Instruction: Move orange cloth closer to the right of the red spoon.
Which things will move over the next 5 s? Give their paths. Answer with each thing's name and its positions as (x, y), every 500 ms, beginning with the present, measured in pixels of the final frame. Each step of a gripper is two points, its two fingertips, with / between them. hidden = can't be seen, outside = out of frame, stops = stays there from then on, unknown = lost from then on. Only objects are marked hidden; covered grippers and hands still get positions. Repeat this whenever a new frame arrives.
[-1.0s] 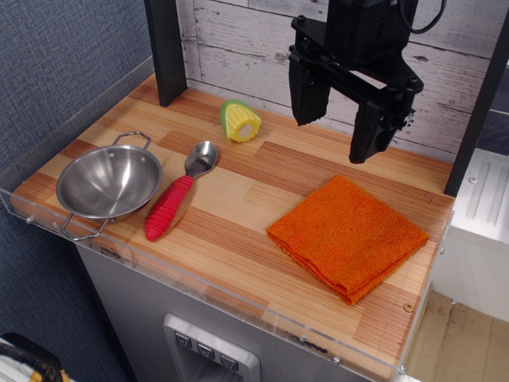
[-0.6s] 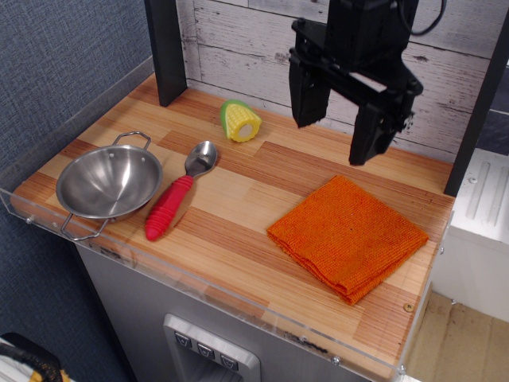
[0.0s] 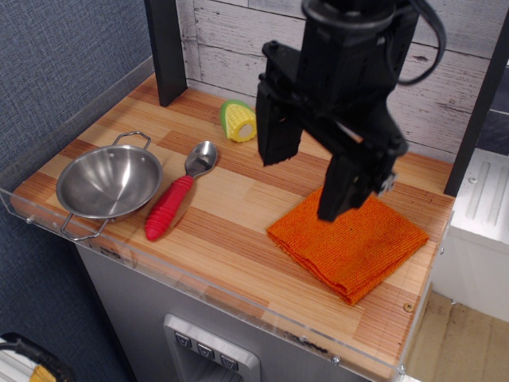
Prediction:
orange cloth: (348, 238) (348, 238) (348, 238) (354, 236) (343, 236) (324, 223) (305, 205) (260, 174) (234, 159) (233, 160) (229, 165)
red-handled spoon: (180, 190) (180, 190) (180, 190) (180, 190) (180, 190) (180, 190) (180, 190) (176, 190) (155, 189) stops
yellow toy corn: (240, 122) (240, 122) (240, 122) (240, 122) (240, 122) (240, 122) (240, 122) (230, 118) (196, 108) (196, 108) hidden
black robot gripper: (275, 162)/(329, 217) (273, 208)/(316, 267) (305, 231)/(344, 279) (315, 231)/(351, 278) (302, 239)/(340, 278) (283, 226)/(320, 262) (267, 208)/(303, 240) (224, 179)/(259, 205) (200, 165)/(233, 189) (198, 161)/(232, 185) (192, 143)/(228, 169)

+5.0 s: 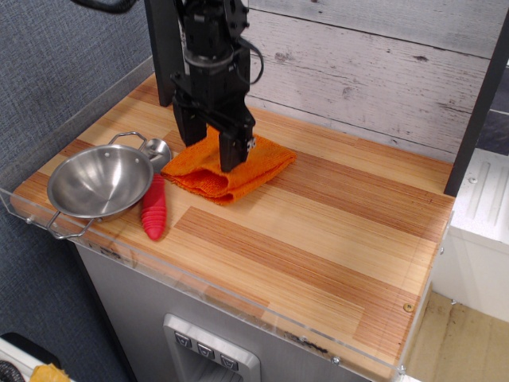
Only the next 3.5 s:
orange cloth: (229, 165) (235, 170) (251, 190) stops
black robot gripper: (192, 143)/(228, 169) (189, 112)/(228, 141) (185, 82)/(227, 111) (191, 78)/(233, 109) (196, 79)/(237, 110) stops

